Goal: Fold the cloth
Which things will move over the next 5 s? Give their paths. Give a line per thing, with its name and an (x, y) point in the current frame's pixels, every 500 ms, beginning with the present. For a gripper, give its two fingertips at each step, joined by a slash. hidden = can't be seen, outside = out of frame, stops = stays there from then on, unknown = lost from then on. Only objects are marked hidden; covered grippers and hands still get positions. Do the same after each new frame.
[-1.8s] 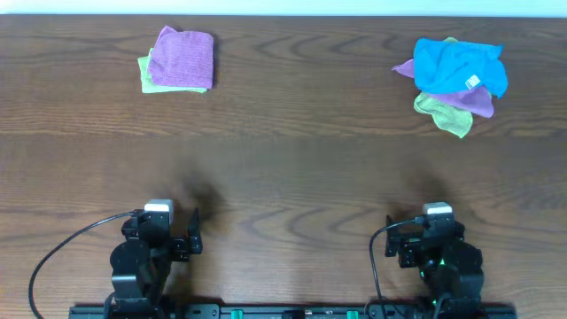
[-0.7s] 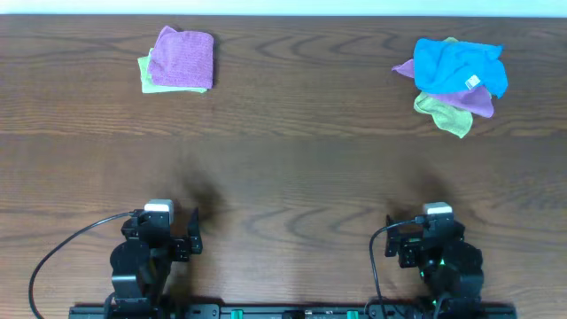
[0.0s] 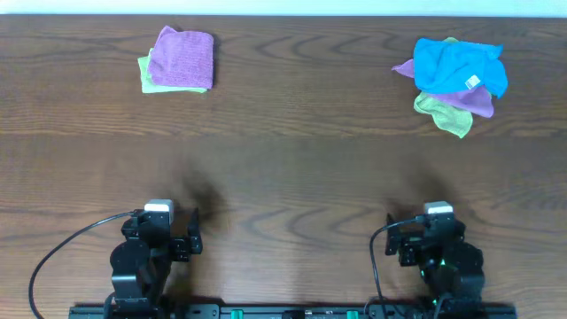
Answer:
blue cloth: (459, 67) (459, 67) (459, 67) (459, 67) (459, 67) (459, 67) (459, 67) (456, 65) (427, 87) (400, 135) (392, 205)
robot's right gripper: (388, 215)/(434, 211) (415, 174)/(465, 180) (443, 81)/(495, 94) (454, 48)/(500, 61) (446, 41)/(488, 51) (440, 56)/(474, 65) (444, 64)/(467, 70) (457, 66)/(457, 66) (454, 52)/(454, 52) (417, 101)/(417, 101) (413, 194)/(413, 194)

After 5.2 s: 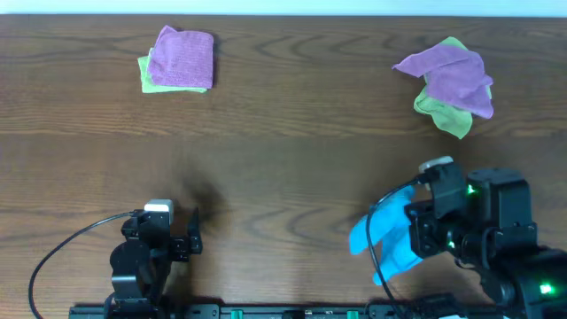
blue cloth: (390, 232) (312, 206) (321, 171) (341, 145) (341, 145) (341, 145) (341, 145) (341, 145) (341, 145) (343, 147) (357, 162)
robot's left gripper: (154, 207)/(197, 210) (154, 207)/(197, 210) (154, 207)/(197, 210) (161, 210)/(201, 208) (159, 205)/(199, 197) (195, 168)/(228, 159) (210, 172)/(235, 154) (218, 176)/(243, 155) (244, 170)/(267, 147) (248, 165)/(270, 141) (258, 174)/(281, 148)
robot's right gripper: (402, 207)/(402, 207) (317, 184)/(317, 184) (332, 115)/(362, 106) (353, 125)/(401, 119) (352, 164)/(391, 169) (357, 177)/(384, 188) (366, 169)/(390, 181) (364, 170)/(386, 182) (373, 174)/(375, 175) (379, 168)/(379, 168) (391, 173)/(391, 173)

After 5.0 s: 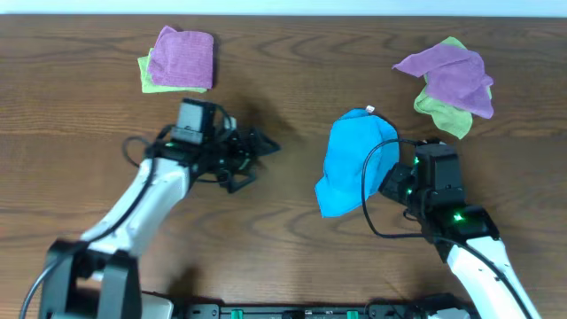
blue cloth: (357, 162) (357, 162) (357, 162) (357, 162) (358, 162) (359, 163) (359, 163) (352, 154) (324, 149) (314, 152) (313, 153)
robot's left gripper: (258, 174)/(281, 148) (305, 180)/(327, 157) (314, 181)/(337, 159) (321, 181)/(344, 162) (325, 179)/(344, 162) (328, 175)/(342, 163) (337, 173)/(339, 172) (314, 124)/(314, 123) (279, 82)/(279, 82) (245, 80)/(251, 71) (240, 122)/(255, 98)
robot's right gripper: (391, 173)/(391, 173) (391, 175)/(391, 175) (391, 175)/(391, 175) (391, 175)/(391, 175) (391, 175)/(391, 175) (391, 179)/(391, 179) (391, 179)/(391, 179) (391, 180)/(391, 180) (389, 176)/(389, 176) (385, 179)/(385, 179) (382, 179)/(382, 179)

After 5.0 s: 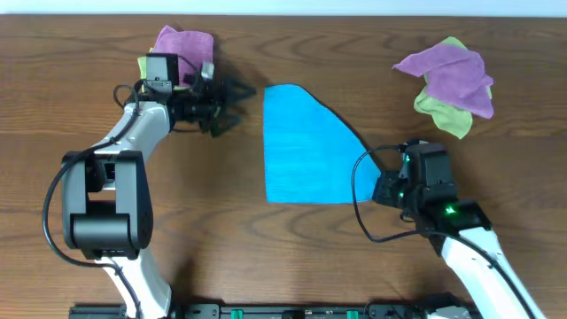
blue cloth: (313, 153) (313, 153) (313, 153) (314, 152) (316, 148) (313, 141) (300, 140) stops
robot's left gripper: (240, 122)/(255, 98) (235, 170)/(261, 152) (256, 188)/(280, 173) (283, 195)/(296, 186) (281, 183)/(281, 183) (277, 111)/(277, 110) (274, 108)/(274, 108) (273, 111)/(273, 111) stops
robot's right gripper: (382, 179)/(382, 179) (382, 179)/(382, 179) (380, 180)/(380, 180) (380, 180)/(380, 180) (379, 179)/(379, 179) (378, 130)/(378, 130) (348, 163)/(370, 166) (303, 192)/(322, 195) (289, 196)/(308, 201) (288, 194)/(306, 200) (286, 189)/(297, 193)

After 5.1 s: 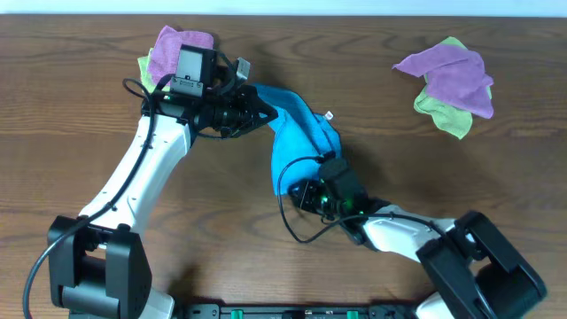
blue cloth: (301, 140) (298, 141) (293, 142) (296, 149) (291, 151) (289, 149) (287, 148) (287, 147) (300, 142) (307, 109) (303, 60)
robot's left gripper: (275, 115)/(276, 115) (264, 113)/(265, 113) (251, 130)/(251, 129) (246, 155)/(247, 154) (245, 156)/(246, 156) (245, 157)/(245, 156) (245, 157)/(245, 157) (245, 158)/(245, 158) (244, 128)/(245, 128) (239, 74)/(240, 74) (240, 32)/(240, 32)
robot's right gripper: (289, 191)/(295, 193) (300, 191)/(300, 191) (327, 194)/(327, 194) (347, 188)/(359, 192) (342, 196)/(360, 203) (322, 195)/(338, 203) (316, 185)/(332, 194) (320, 184)/(320, 184) (348, 162)/(348, 162) (368, 108)/(368, 108) (364, 56)/(364, 56)

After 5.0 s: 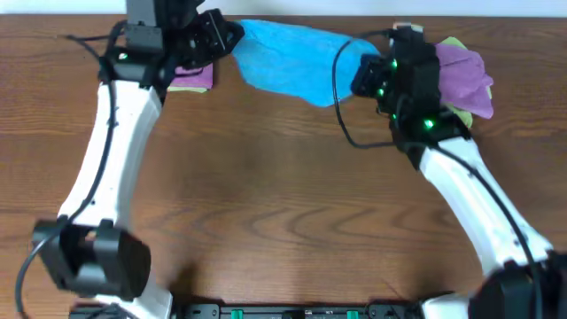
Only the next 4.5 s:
blue cloth: (303, 60) (299, 66) (297, 113) (296, 135) (295, 154) (293, 171) (294, 177) stops
robot's left gripper: (240, 32)/(240, 32) (241, 55)/(242, 55) (237, 109)/(238, 109) (236, 162)/(237, 162) (236, 190)/(237, 189) (222, 199)/(235, 195) (214, 203)/(238, 196) (236, 197)/(256, 186) (240, 199)/(259, 187) (242, 199)/(260, 187)
robot's right gripper: (364, 56)/(364, 56) (357, 57)/(357, 57) (354, 118)/(354, 118) (355, 153)/(355, 153) (355, 191)/(355, 191) (345, 204)/(381, 210) (345, 188)/(381, 192) (338, 160)/(370, 156) (331, 148)/(359, 142) (333, 150)/(351, 146)

